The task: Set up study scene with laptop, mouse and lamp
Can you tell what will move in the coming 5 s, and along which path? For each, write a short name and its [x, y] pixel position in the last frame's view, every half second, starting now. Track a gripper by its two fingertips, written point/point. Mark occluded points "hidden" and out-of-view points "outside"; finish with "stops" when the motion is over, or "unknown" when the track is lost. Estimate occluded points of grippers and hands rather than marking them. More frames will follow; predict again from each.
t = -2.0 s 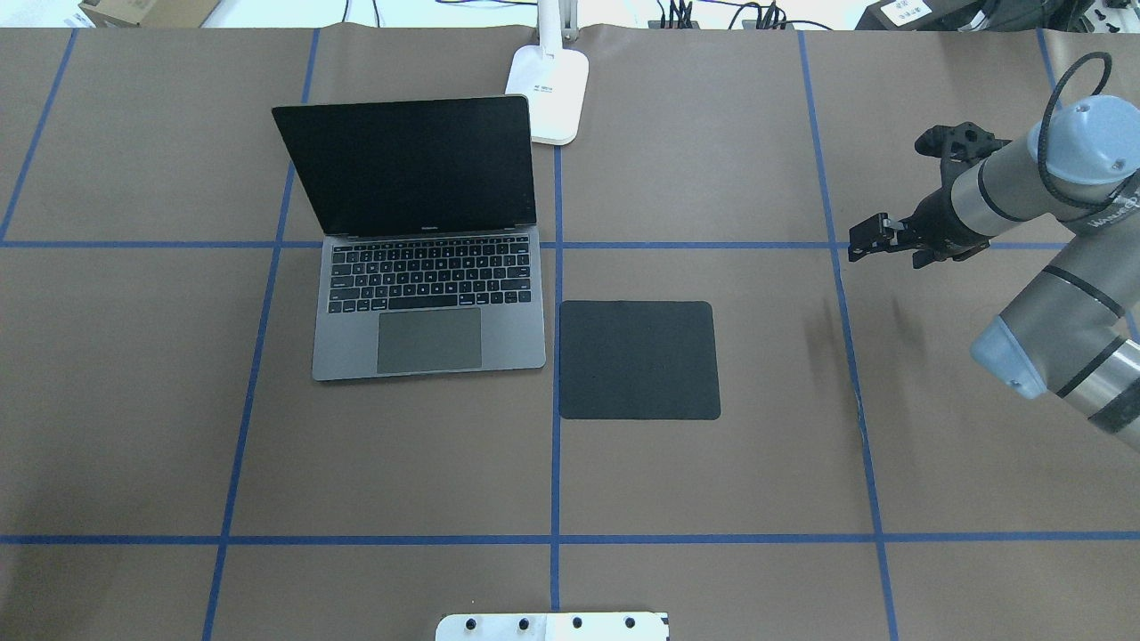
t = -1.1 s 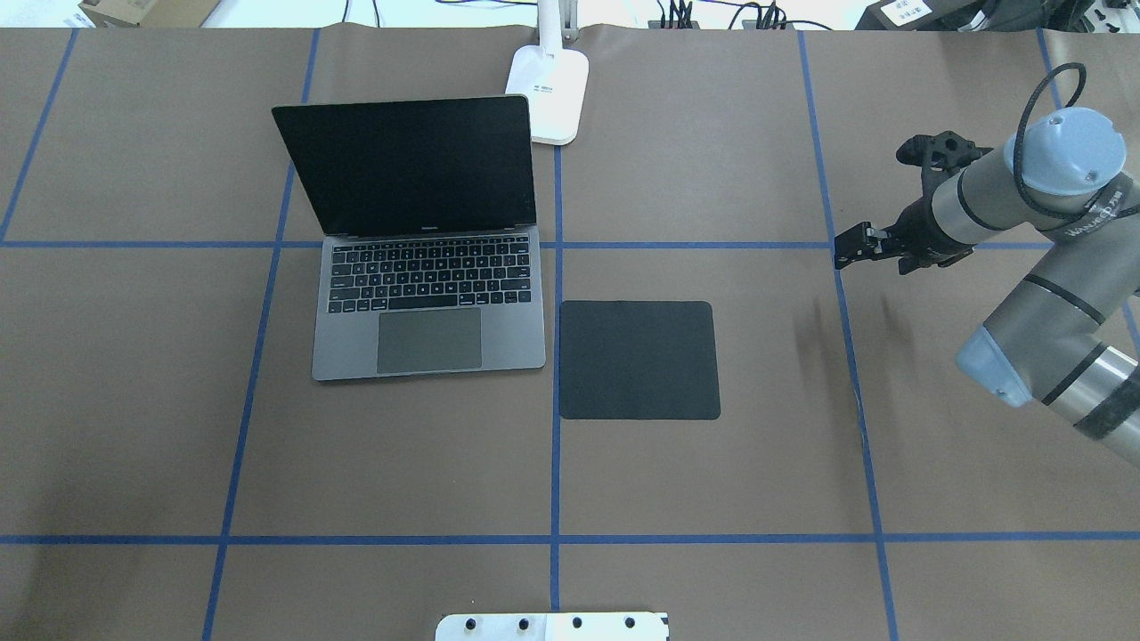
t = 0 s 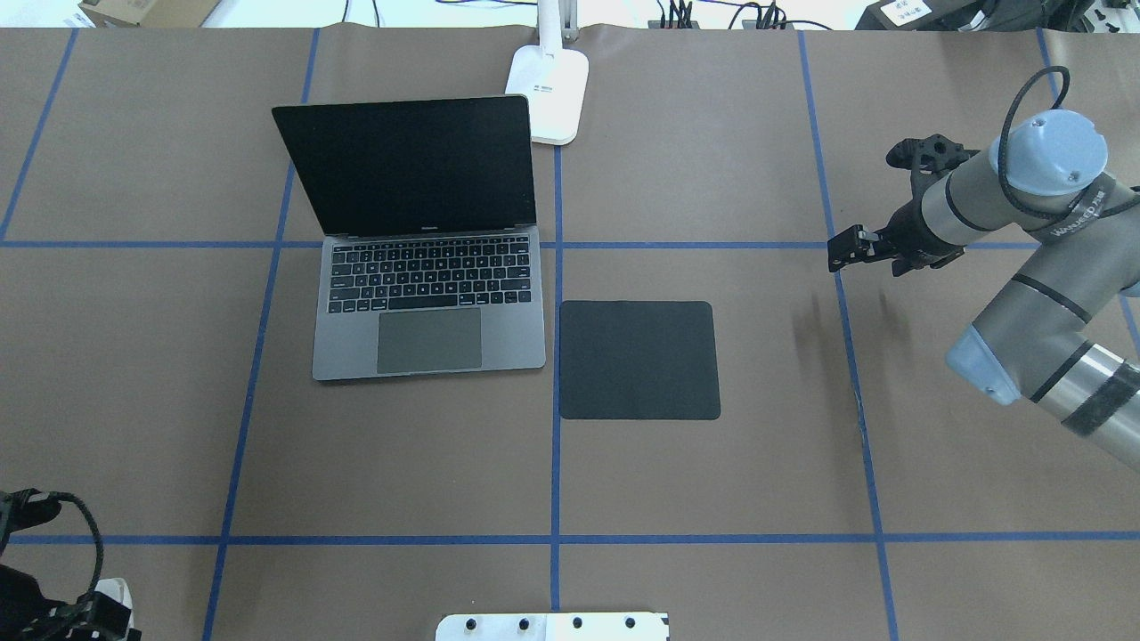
white computer mouse: [114, 623] [272, 526] [433, 446] [510, 400] [587, 354] [637, 322] [628, 327] [622, 336] [622, 354] [622, 365] [622, 367]
robot's left gripper: outside [251, 540]/[298, 523] [422, 457]/[467, 439] [540, 396]/[583, 379] [602, 355]/[645, 341] [611, 332]/[654, 326] [596, 333]/[638, 334] [597, 338]/[639, 344] [598, 356]/[639, 364] [598, 367]/[642, 376] [591, 363]/[656, 375]
robot's right gripper: [833, 266]/[891, 270] [832, 266]/[890, 270] [839, 255]/[897, 262] [863, 229]/[921, 238] [882, 226]/[941, 236] [884, 229]/[944, 240] stops

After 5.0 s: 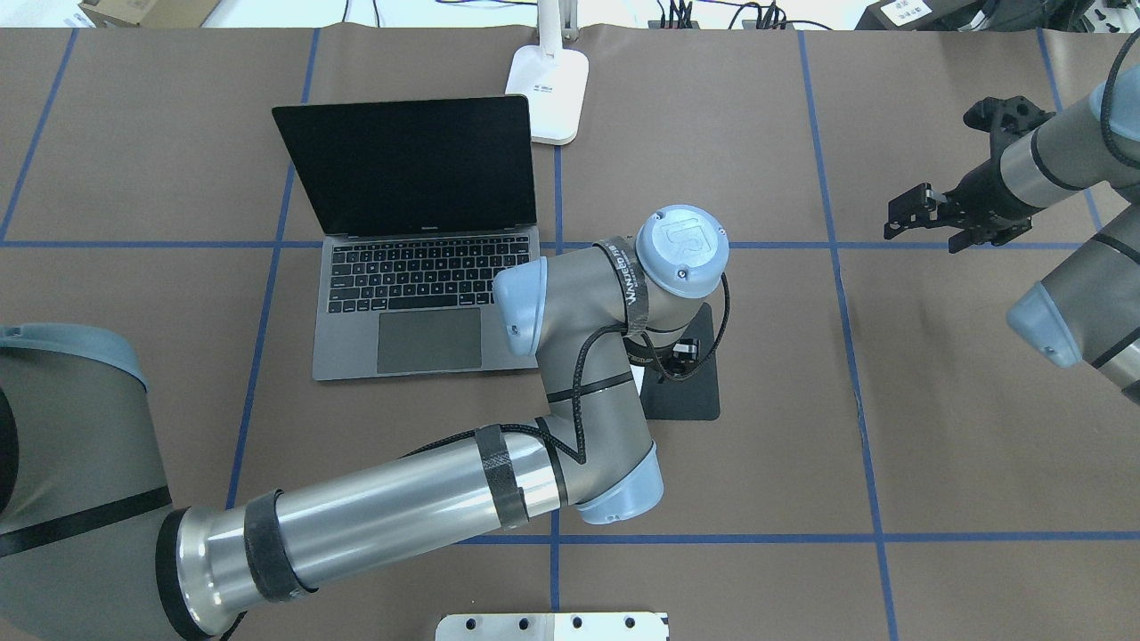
robot's left gripper: [591, 362]/[656, 374] [551, 311]/[621, 320] [312, 263]/[390, 273] [20, 202]/[102, 221] outside outside outside outside outside outside outside
robot's right gripper: [888, 234]/[948, 246] [894, 232]/[953, 244] [945, 238]/[1006, 246] [1073, 262]/[1136, 267] outside outside outside outside outside stops

